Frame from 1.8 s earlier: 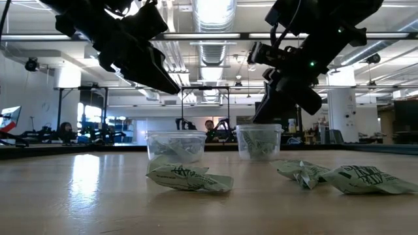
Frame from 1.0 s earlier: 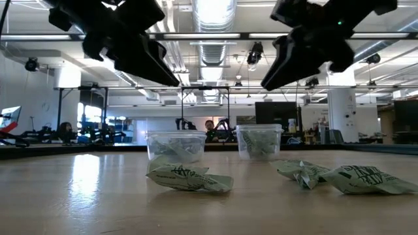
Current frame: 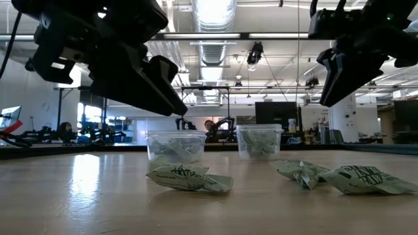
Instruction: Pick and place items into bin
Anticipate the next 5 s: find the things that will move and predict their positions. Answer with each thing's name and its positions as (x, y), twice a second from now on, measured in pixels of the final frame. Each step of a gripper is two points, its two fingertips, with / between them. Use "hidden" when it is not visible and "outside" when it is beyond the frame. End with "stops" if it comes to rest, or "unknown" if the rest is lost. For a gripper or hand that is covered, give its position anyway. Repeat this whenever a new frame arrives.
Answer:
green printed candy packet: (174, 168) (177, 168) (180, 168) (184, 170) (196, 154) (196, 107) (191, 100) (189, 105) (187, 122) (185, 141) (184, 145)
robot's left gripper: (182, 111)/(172, 112) (178, 157)/(166, 161) (174, 164)/(161, 169) (172, 167)/(163, 170) (177, 158)/(177, 158) (188, 111)/(188, 111) (181, 95)/(181, 95) (180, 106)/(179, 106) (180, 103)/(179, 109) stops
robot's right gripper: (326, 105)/(323, 104) (326, 106)/(323, 105) (326, 107)/(324, 106) (327, 107)/(324, 106) (327, 107)/(324, 106) (327, 108)/(325, 107) (326, 107)/(324, 107) (324, 106)/(322, 106) (332, 114)/(329, 114) (413, 112)/(401, 115) outside

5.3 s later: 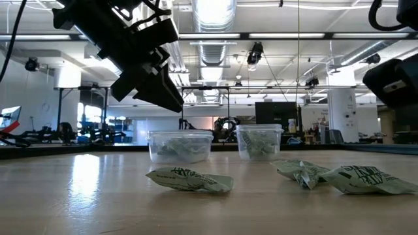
green printed candy packet: hidden hidden hidden hidden (317, 92) (267, 104) (260, 111) (262, 120) (260, 139) stops
robot's left gripper: (180, 102)/(178, 108) (180, 102)/(178, 108) (180, 102)/(178, 108) (180, 102)/(178, 108) (180, 102)/(178, 108) (180, 102)/(178, 108) (180, 102)/(178, 108) (180, 102)/(178, 108) (182, 98)/(181, 104) (181, 72)/(173, 72) (183, 111)/(166, 112)
robot's right gripper: outside outside outside outside (309, 74)/(309, 74) (261, 98)/(261, 98) (253, 107)/(253, 107) (257, 112)/(256, 110) (264, 95)/(264, 91) (302, 76)/(298, 76) (313, 86)/(309, 86)

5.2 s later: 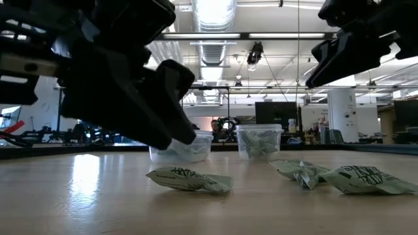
green printed candy packet: (190, 180) (192, 181) (196, 179) (198, 131) (197, 82) (193, 87) (187, 125) (184, 143) stops
robot's left gripper: (188, 135)/(168, 139) (188, 179)/(165, 186) (189, 177)/(177, 182) (196, 135)/(195, 135) (187, 71)/(187, 72) (185, 88)/(185, 88) (183, 101)/(182, 103) (185, 89)/(184, 95) stops
robot's right gripper: (313, 85)/(309, 86) (313, 86)/(309, 86) (313, 86)/(309, 87) (313, 86)/(309, 87) (314, 88)/(310, 88) (314, 89)/(310, 89) (314, 89)/(311, 90) (319, 94)/(315, 94) outside outside outside

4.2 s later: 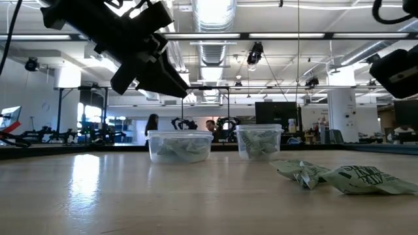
green printed candy packet: hidden hidden hidden hidden hidden hidden (410, 139) (337, 96) (283, 94) (268, 105) (262, 115)
robot's right gripper: outside outside outside outside outside outside outside (316, 79)/(316, 79) (266, 91)/(266, 91) (255, 103)/(255, 103) (249, 110)/(249, 110)

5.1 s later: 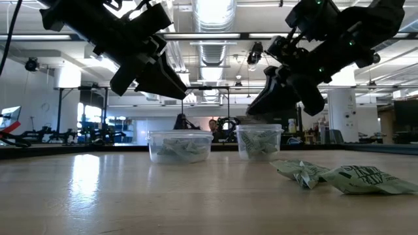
green printed candy packet: (261, 117) (261, 124) (261, 130) (261, 136) stops
robot's left gripper: (183, 89)/(182, 95) (181, 91)/(180, 97) (175, 97)/(172, 103) (154, 101)/(143, 102) (73, 119)/(49, 109) (10, 119)/outside (10, 130)/outside outside outside outside outside
robot's right gripper: (249, 113)/(248, 113) (252, 101)/(251, 99) (291, 95)/(288, 95) (316, 97)/(312, 99) (316, 97)/(312, 98) (315, 96)/(312, 98) (313, 97)/(310, 98) (315, 100)/(312, 101) stops

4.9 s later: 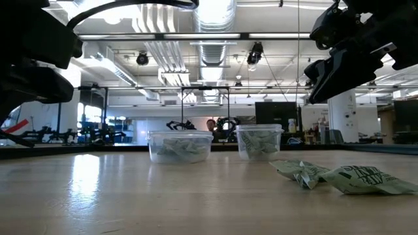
green printed candy packet: hidden hidden (156, 115) (173, 118) (189, 124) (187, 136) (187, 141) stops
robot's left gripper: outside outside (138, 102)/(137, 103) (176, 111)/(176, 111) (187, 121)/(187, 122) (191, 119)/(190, 122) (190, 106)/(188, 111) (179, 59)/(174, 62) (170, 65)/(164, 69) (161, 50)/(157, 53) (138, 13)/(134, 10)
robot's right gripper: (315, 101)/(312, 102) (314, 101)/(312, 102) (314, 101)/(311, 102) (316, 104)/(313, 104) (316, 104)/(313, 105) (312, 100)/(309, 101) (316, 85)/(312, 87) (338, 63)/(332, 65) (412, 70)/(396, 73) (376, 105)/(360, 106) (380, 140)/(364, 140)

